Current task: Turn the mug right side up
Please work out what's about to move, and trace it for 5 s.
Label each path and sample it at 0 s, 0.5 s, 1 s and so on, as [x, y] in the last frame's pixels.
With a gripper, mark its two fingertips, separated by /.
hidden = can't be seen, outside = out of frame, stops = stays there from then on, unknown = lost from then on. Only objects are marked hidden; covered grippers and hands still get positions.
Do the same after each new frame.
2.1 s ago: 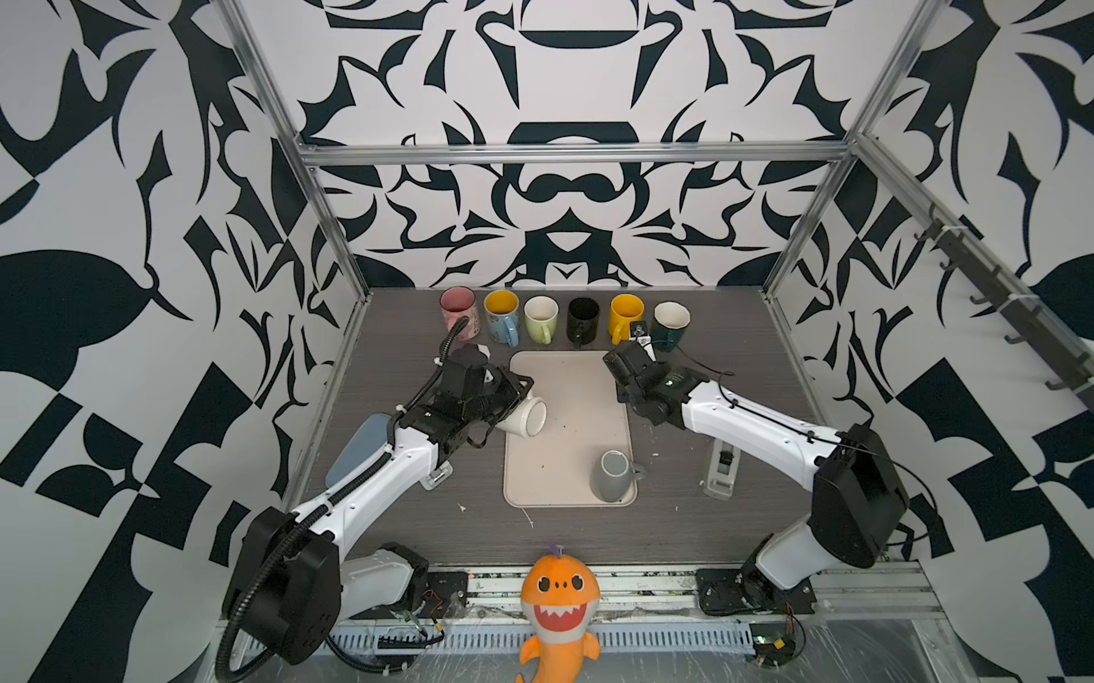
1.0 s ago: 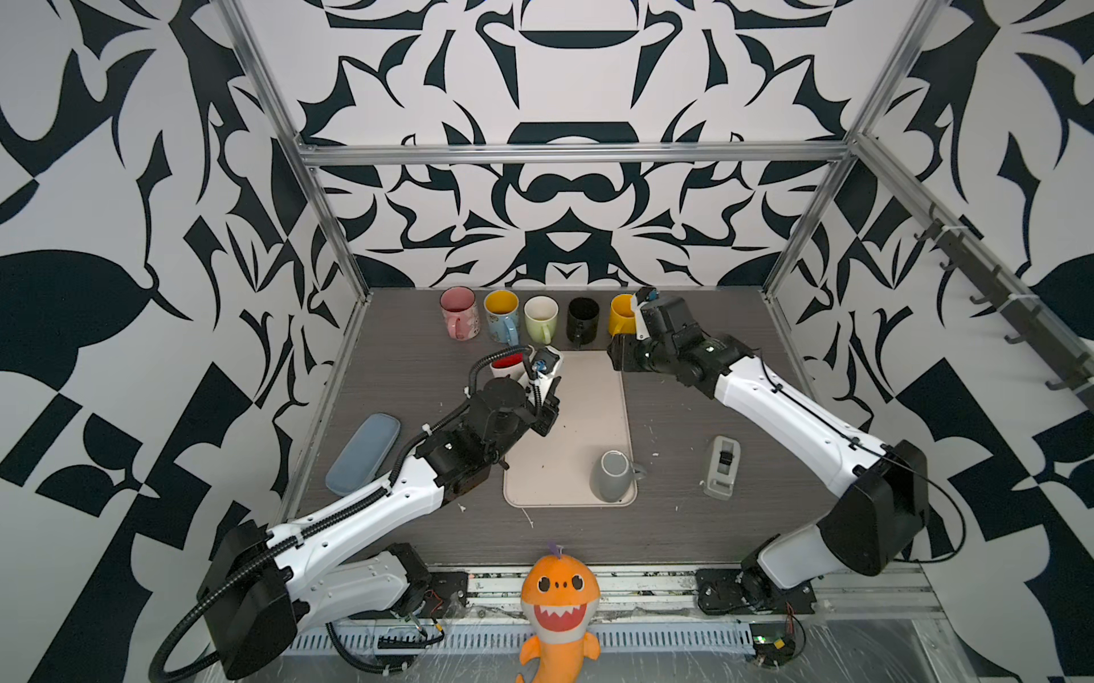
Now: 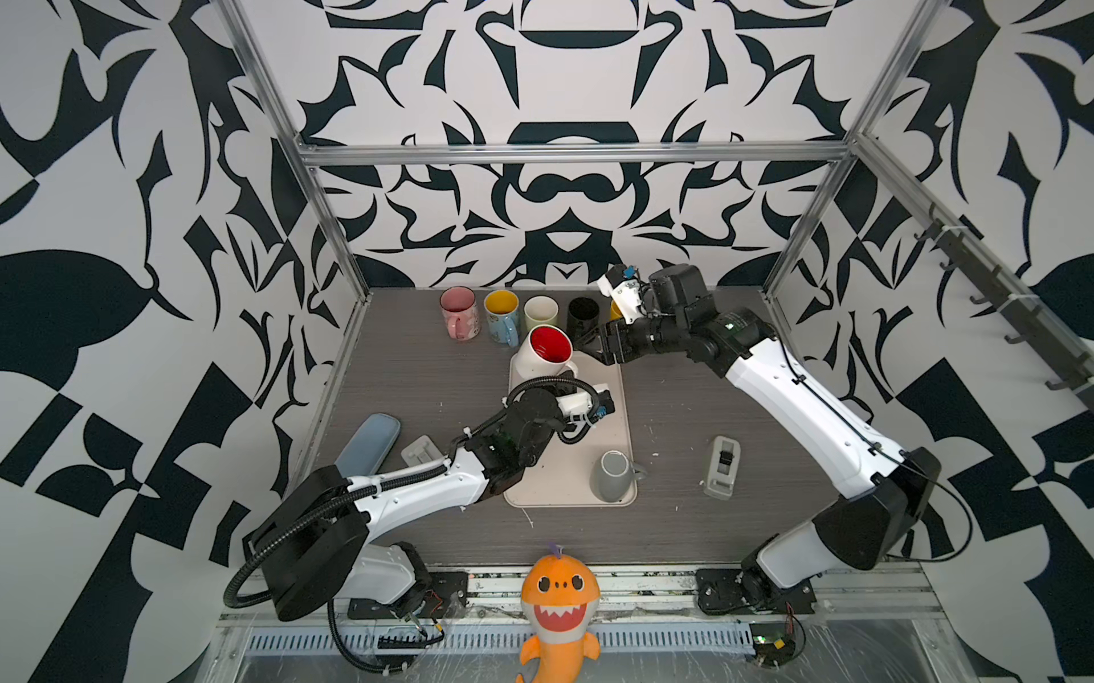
white mug with red interior: [542, 353] [546, 350] [550, 347] [555, 344] [558, 344] [572, 349] [589, 347] [577, 346] [531, 351] [495, 361] [488, 372]
robot's left gripper: [572, 372]/[574, 376] [577, 366]/[579, 371] [580, 365]/[582, 370] [580, 367]/[582, 371] [580, 368]/[582, 373] [575, 360]/[581, 373] [559, 342]/[568, 354] [510, 326]/[528, 335] [462, 320]/[481, 323] [459, 326]/[476, 327] [464, 329]/[481, 330]
robot's right gripper: [579, 345]/[600, 338] [576, 365]/[594, 356] [572, 369]/[587, 362] [579, 365]/[582, 363] [582, 367]/[585, 366] [587, 361]/[591, 360] [605, 365]/[609, 364] [593, 357]/[597, 356] [543, 359]/[546, 358] [506, 367]/[509, 365] [499, 378]/[501, 376]

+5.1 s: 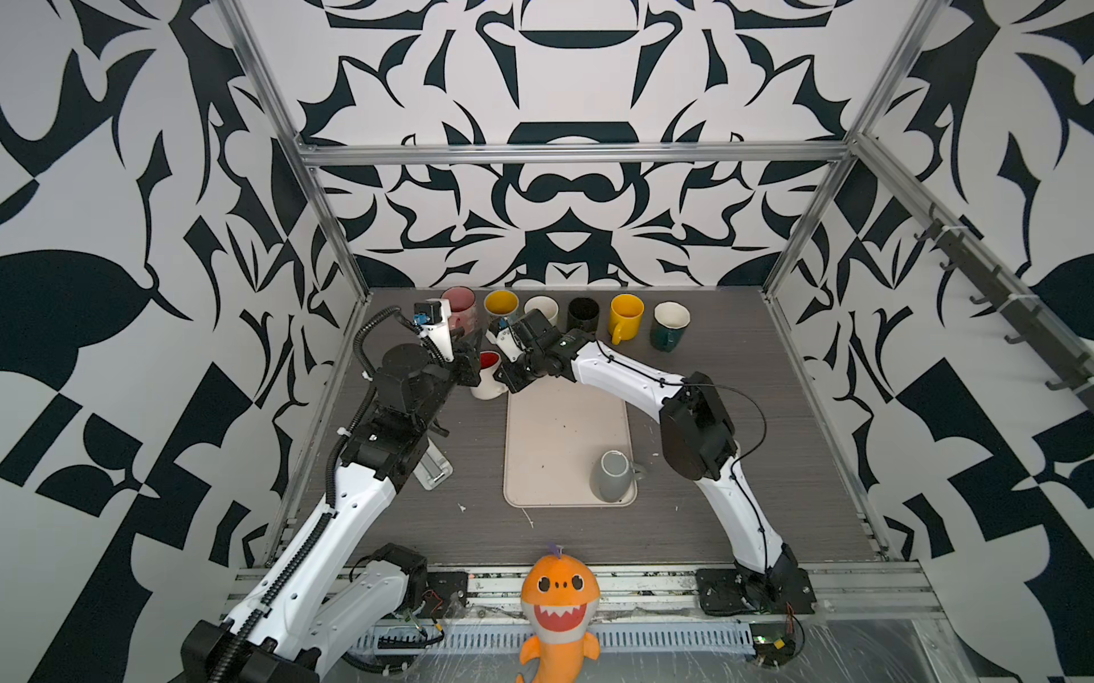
robot's left gripper: [464, 329]/[481, 330] [463, 329]/[480, 331] [462, 333]/[479, 334] [462, 334]/[479, 335] [462, 335]/[479, 336] [459, 336]/[482, 337] [458, 340]/[485, 341] [454, 341]/[483, 343] [451, 347]/[480, 349] stops
robot's right gripper: [498, 378]/[501, 376] [492, 376]/[494, 374] [489, 375]/[492, 373] [489, 381]/[495, 377] [486, 385]/[500, 374] [499, 362]/[516, 349] [550, 374]/[573, 365] [624, 397]/[649, 408] [637, 426]/[659, 449] [645, 458]/[662, 487] [637, 447]/[648, 476]

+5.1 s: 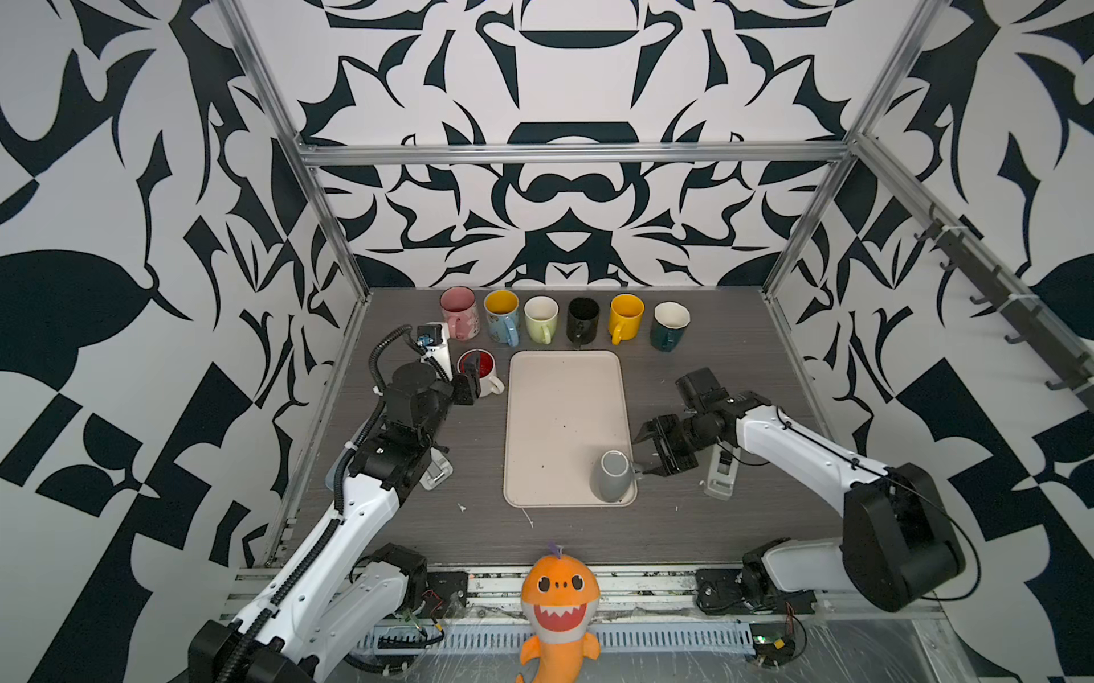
gray mug: [612, 475] [608, 476] [606, 476] [605, 473] [612, 468] [613, 455] stops
robot's left gripper: [447, 352]/[477, 353] [445, 353]/[476, 354] [444, 354]/[475, 355] [444, 354]/[475, 355] [444, 354]/[475, 355] [446, 354]/[477, 355] [448, 355]/[479, 357] [461, 354]/[484, 355] [554, 360]/[554, 361] [597, 388]/[597, 388] [601, 413]/[601, 413]
robot's right gripper: [634, 446]/[644, 473] [626, 451]/[633, 470] [623, 454]/[629, 468] [621, 455]/[621, 457] [618, 443]/[619, 445] [613, 432]/[614, 433] [613, 431]/[614, 433] [633, 433]/[635, 437] [638, 443]/[656, 459] [637, 462]/[655, 480] [636, 460]/[646, 472]

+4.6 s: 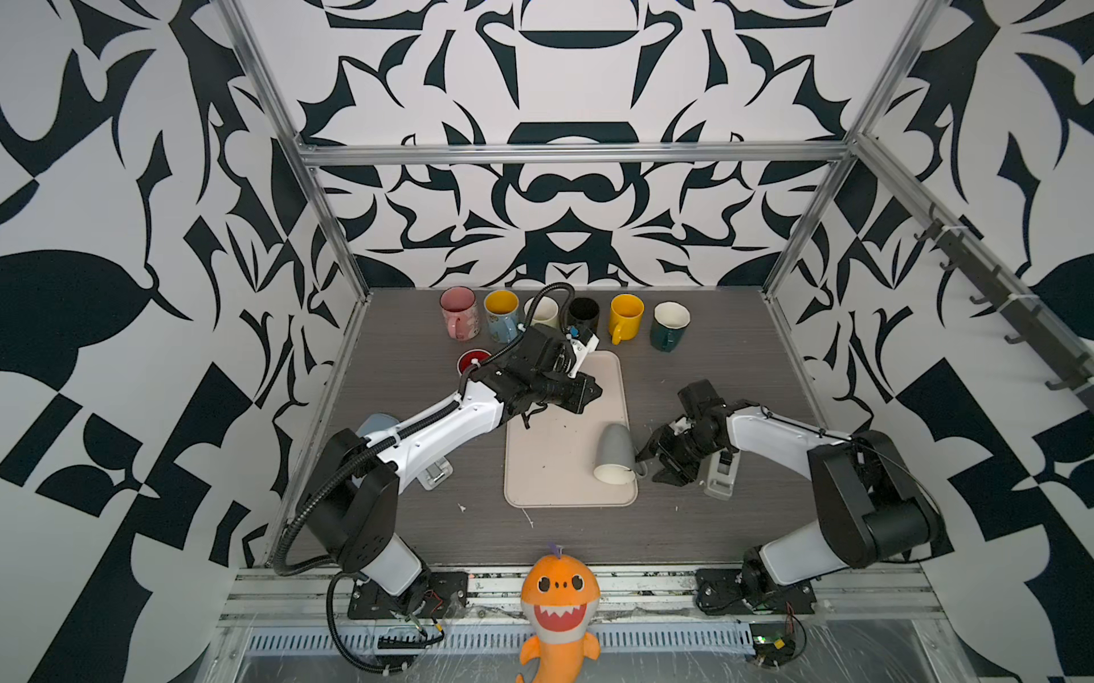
gray mug: [615, 454] [614, 453] [613, 448] [613, 441] [615, 434] [611, 421] [625, 390] [642, 366] [652, 347] [653, 332] [636, 357]
robot's left gripper: [601, 393]/[601, 393] [601, 414]/[601, 414] [601, 417]/[602, 417] [601, 419]/[601, 419] [599, 417]/[600, 418] [586, 391]/[586, 391] [571, 374]/[571, 374] [569, 371]/[569, 372] [568, 370]/[569, 371] [557, 352]/[558, 352] [533, 290]/[537, 292]
robot's right gripper: [636, 461]/[654, 479] [636, 460]/[645, 471] [631, 465]/[641, 473] [630, 468]/[632, 469] [637, 458]/[638, 459] [633, 451]/[634, 452] [623, 420]/[623, 421] [632, 394]/[632, 395] [630, 386]/[630, 387] [670, 348]/[670, 348] [668, 376]/[670, 376]

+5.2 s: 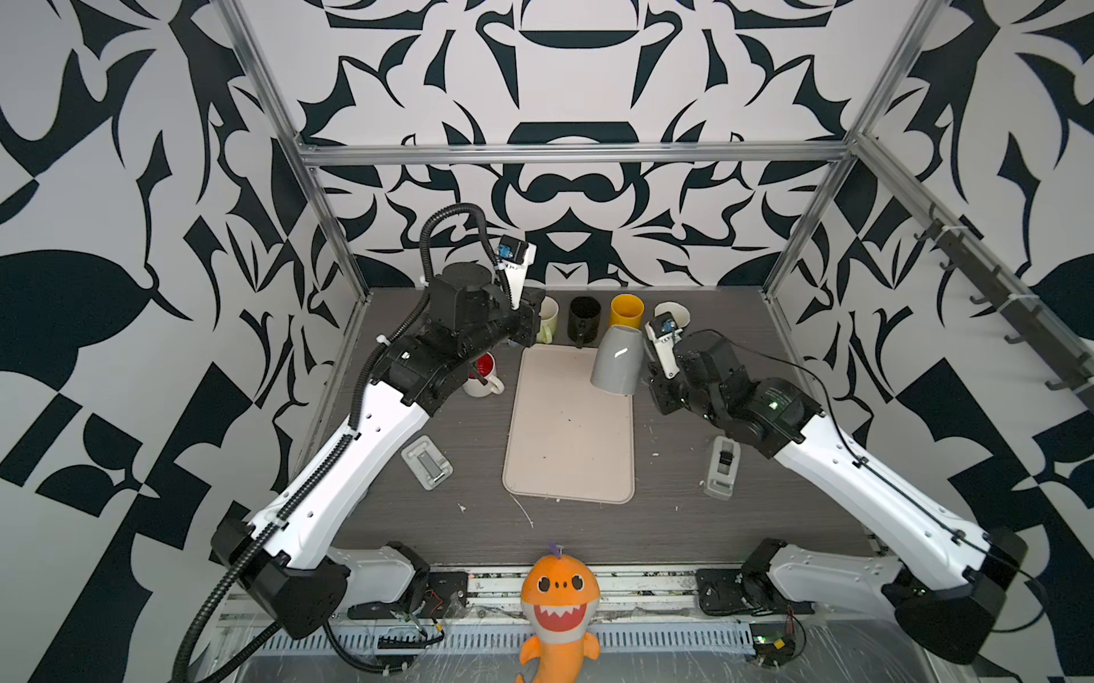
gray mug: [619, 359] [590, 376] [556, 369] [546, 366] [545, 365] [546, 368] [547, 371] [549, 376] [549, 382] [549, 395] [549, 401]
robot's left gripper: [542, 292]/[545, 294] [541, 279]/[555, 285] [558, 290]/[569, 295] [557, 307]/[568, 311] [551, 329]/[567, 335] [548, 339]/[565, 348] [554, 346]/[570, 357] [555, 355]/[570, 367] [557, 363]/[570, 373] [558, 378]/[569, 387] [556, 389]/[561, 393]
robot's right gripper: [657, 368]/[658, 367] [630, 357]/[631, 357] [593, 344]/[593, 344] [577, 335]/[577, 334] [578, 333]/[578, 333] [581, 332]/[581, 331] [581, 334]/[581, 333] [577, 343]/[578, 342] [574, 351]/[574, 350] [571, 361]/[571, 360] [568, 366]/[568, 365]

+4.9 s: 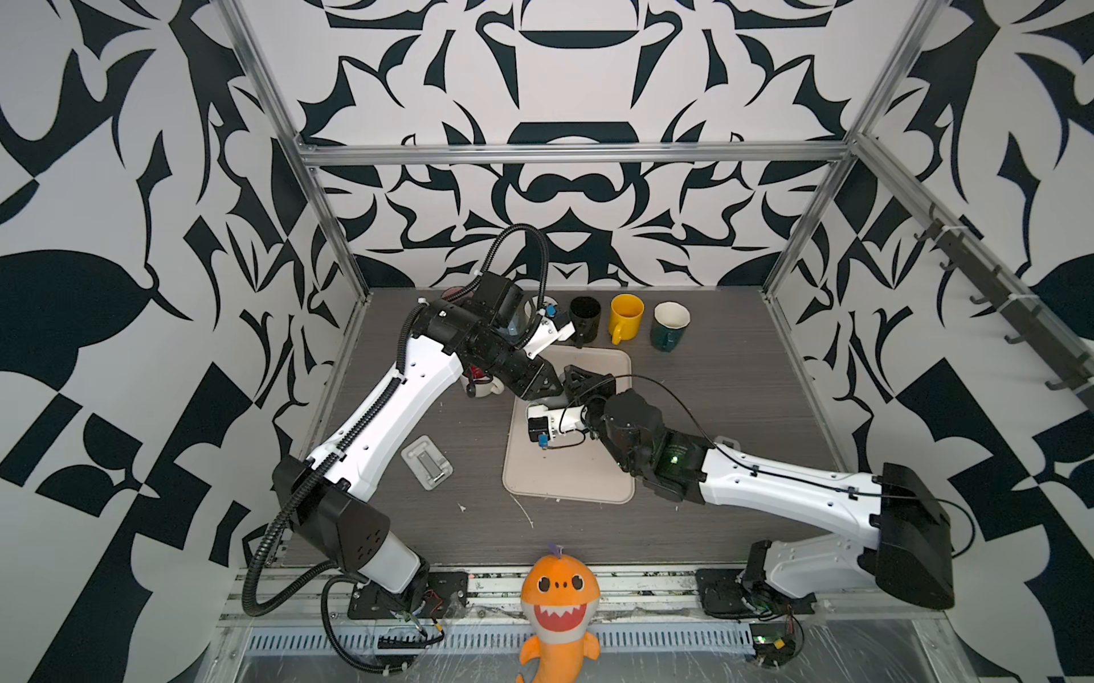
gray mug: [549, 401] [547, 401] [552, 398] [558, 394] [566, 390] [576, 403] [560, 417] [545, 420] [544, 440] [543, 458] [542, 458]
robot's left gripper: [556, 389]/[562, 394] [550, 385]/[562, 395] [543, 375]/[559, 388] [538, 345]/[558, 359] [513, 317]/[535, 326] [509, 319]/[531, 328] [504, 319]/[525, 326] [493, 321]/[514, 328] [485, 320]/[507, 326] [482, 324]/[503, 328] [485, 338]/[505, 342]
robot's right gripper: [569, 366]/[568, 365] [565, 364]/[565, 363] [565, 357]/[565, 356] [584, 356]/[584, 356] [607, 367]/[608, 366] [618, 404]/[618, 403] [597, 418]/[598, 418] [582, 425]/[583, 426] [568, 427]/[569, 427] [572, 426]/[573, 426] [559, 461]/[575, 453]

